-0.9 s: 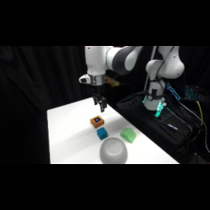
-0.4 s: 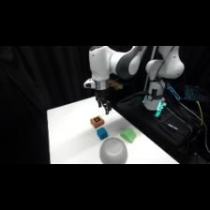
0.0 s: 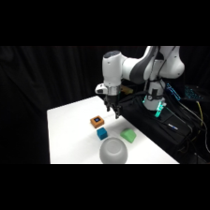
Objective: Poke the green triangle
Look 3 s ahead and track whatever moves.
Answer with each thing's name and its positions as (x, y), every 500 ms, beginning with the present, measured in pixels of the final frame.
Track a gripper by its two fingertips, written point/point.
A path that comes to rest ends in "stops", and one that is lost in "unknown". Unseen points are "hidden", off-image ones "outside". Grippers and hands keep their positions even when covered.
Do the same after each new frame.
robot gripper: (108, 111)/(117, 118) (122, 116)/(127, 120) (129, 123)/(131, 124) (127, 130)/(128, 130) (124, 133)/(125, 134) (124, 131)/(125, 132) (125, 127)/(126, 128)

